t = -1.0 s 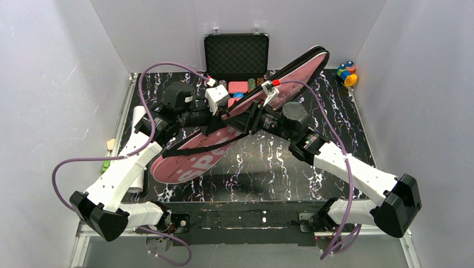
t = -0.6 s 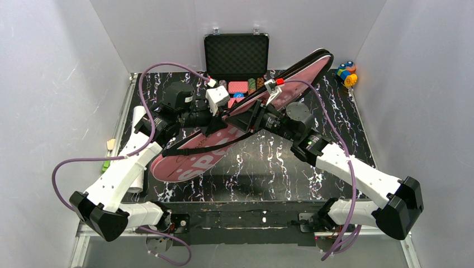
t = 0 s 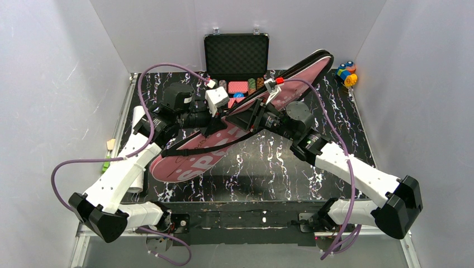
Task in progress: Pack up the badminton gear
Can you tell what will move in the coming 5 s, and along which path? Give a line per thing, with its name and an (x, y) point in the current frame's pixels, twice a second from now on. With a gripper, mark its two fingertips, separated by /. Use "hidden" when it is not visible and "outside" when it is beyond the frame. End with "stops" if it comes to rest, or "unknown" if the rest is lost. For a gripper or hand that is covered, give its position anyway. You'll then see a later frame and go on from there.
pink racket bag: (238, 123) (236, 125) (238, 128) (237, 131) (235, 133) (235, 135) (242, 143) (251, 154) (254, 158) (255, 156) (249, 154)
robot's left gripper: (227, 125)/(227, 125) (226, 127)/(226, 128) (227, 129)/(227, 129) (225, 132)/(225, 133) (224, 135)/(224, 135) (224, 135)/(224, 136) (228, 137)/(228, 137) (246, 149)/(246, 149) (251, 157)/(251, 160) (255, 147)/(255, 154) (250, 147)/(250, 155)
robot's right gripper: (227, 116)/(230, 115) (226, 116)/(226, 116) (245, 109)/(245, 109) (289, 95)/(289, 95) (326, 86)/(326, 86) (334, 88)/(334, 88) (340, 89)/(347, 99) (362, 81)/(371, 96) (346, 94)/(354, 109) (331, 101)/(340, 114) (324, 101)/(334, 113)

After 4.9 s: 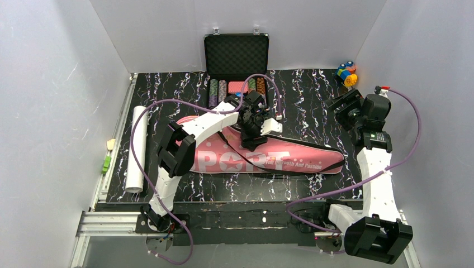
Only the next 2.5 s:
pink racket bag: (250, 152) (244, 166) (241, 171) stops
robot's left gripper: (254, 142)/(253, 150) (246, 144)/(247, 161) (194, 73)/(212, 85) (155, 121)/(175, 121) (159, 123)/(178, 122) (167, 133)/(185, 134)
robot's right gripper: (326, 101)/(336, 114) (319, 102)/(330, 115) (318, 105)/(332, 117) (322, 119)/(337, 130) (323, 129)/(341, 137) (312, 135)/(331, 139)

